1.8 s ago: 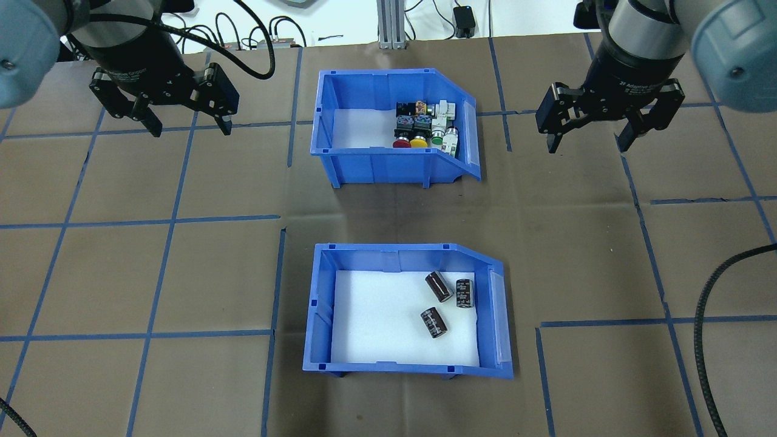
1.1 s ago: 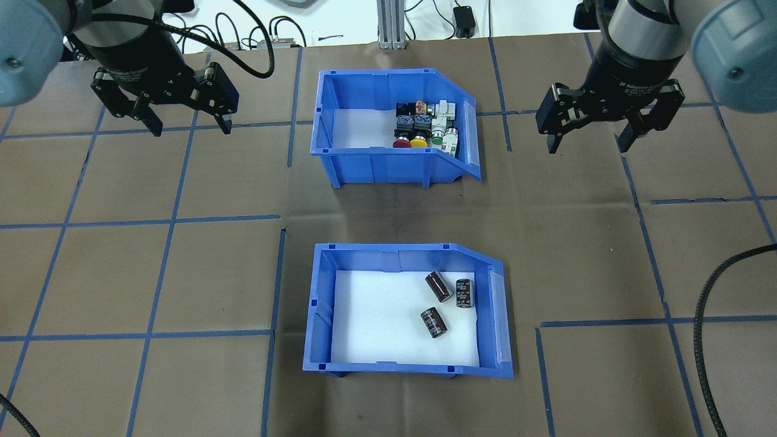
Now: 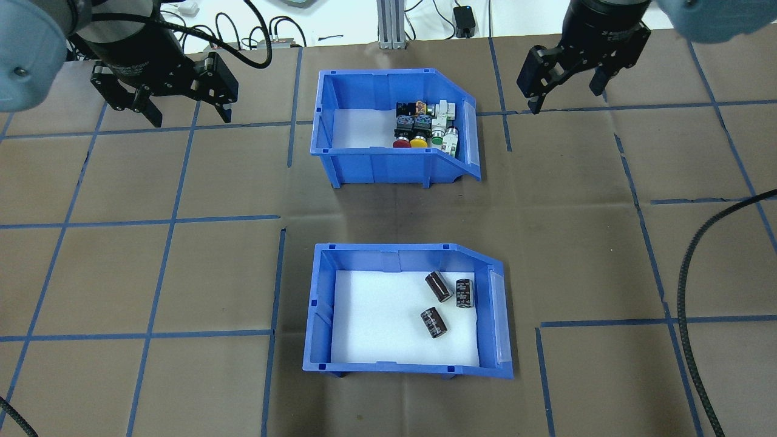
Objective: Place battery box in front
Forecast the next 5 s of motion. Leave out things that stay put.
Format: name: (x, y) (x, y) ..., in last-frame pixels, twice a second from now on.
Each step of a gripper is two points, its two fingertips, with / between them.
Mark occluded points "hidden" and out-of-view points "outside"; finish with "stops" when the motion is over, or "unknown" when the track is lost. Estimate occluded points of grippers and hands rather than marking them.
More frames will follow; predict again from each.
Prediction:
blue bin with push buttons: (396, 126) (396, 126) (396, 126) (396, 126) (396, 126) (396, 126) (396, 126) (399, 125) (438, 112) (517, 104) (617, 115)
blue bin with black batteries: (407, 310) (407, 310) (407, 310) (407, 310) (407, 310) (407, 310) (407, 310) (407, 310) (407, 310) (408, 305) (381, 274)
robot's left gripper: (162, 121)/(226, 117) (164, 137)/(228, 123) (179, 197)/(238, 166) (224, 292)/(265, 238) (293, 366)/(316, 303) (355, 388)/(365, 325) (367, 400)/(375, 338) (377, 392)/(382, 334) (386, 381)/(388, 355) (389, 364)/(389, 364) (367, 330)/(367, 330)
robot's right gripper: (533, 109)/(591, 92) (466, 92)/(503, 58) (413, 106)/(432, 64) (364, 148)/(370, 106) (368, 167)/(369, 127) (378, 175)/(380, 139) (380, 163)/(380, 155) (385, 156)/(385, 156) (427, 129)/(427, 129) (521, 110)/(521, 110) (646, 121)/(646, 121)

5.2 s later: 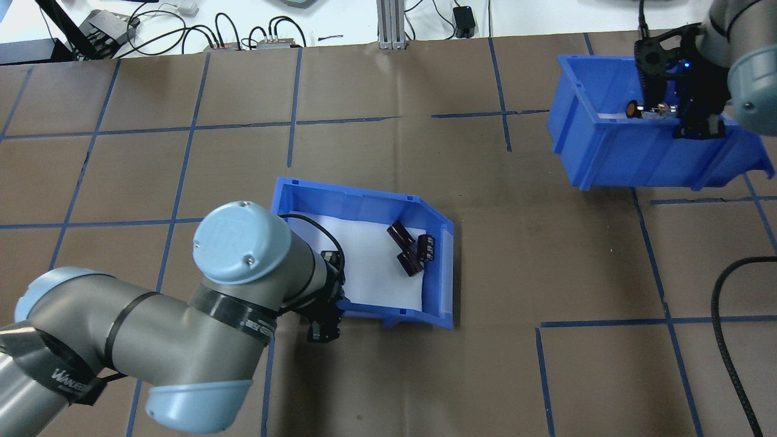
blue bin with push buttons: (656, 124) (665, 153) (664, 172) (658, 198) (640, 227) (605, 247) (558, 258) (514, 260) (479, 257) (445, 256) (440, 267)
blue bin with black batteries: (358, 252) (316, 190) (333, 118) (377, 98) (407, 104) (406, 118) stops
robot's left gripper: (341, 306)/(341, 306) (294, 243)/(294, 243) (323, 158)/(323, 158) (371, 131)/(371, 130) (404, 145)/(402, 119) (398, 134)/(396, 105) (327, 129)/(336, 83) (223, 146)/(267, 106) (166, 148)/(230, 138) (157, 137)/(223, 136) (150, 129)/(218, 127)
robot's right gripper: (681, 134)/(681, 134) (696, 172)/(696, 172) (698, 190)/(698, 190) (697, 219)/(697, 219) (684, 257)/(684, 257) (635, 275)/(635, 275) (575, 294)/(575, 294) (522, 296)/(522, 296) (478, 293)/(478, 293) (443, 295)/(443, 295) (436, 337)/(439, 277)

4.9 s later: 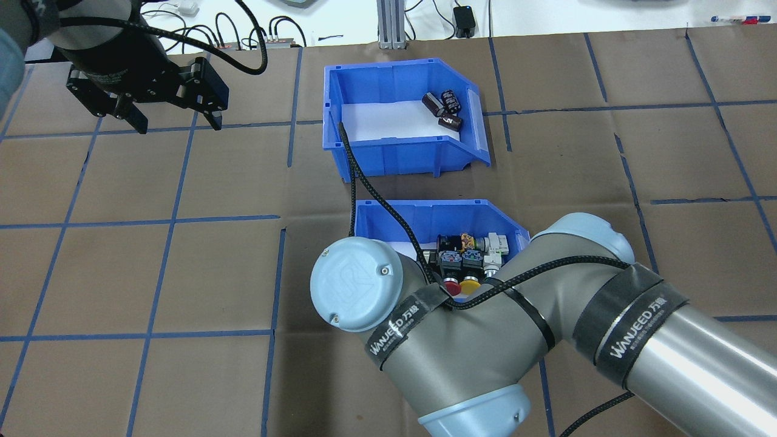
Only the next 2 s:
robot's left gripper: (148, 128)/(216, 125) (163, 137)/(229, 134) (172, 143)/(235, 143) (174, 146)/(237, 148) (181, 149)/(242, 149)
robot's right gripper: (437, 334)/(439, 275) (438, 339)/(441, 279) (446, 328)/(453, 266) (463, 257)/(498, 203) (504, 177)/(565, 150)

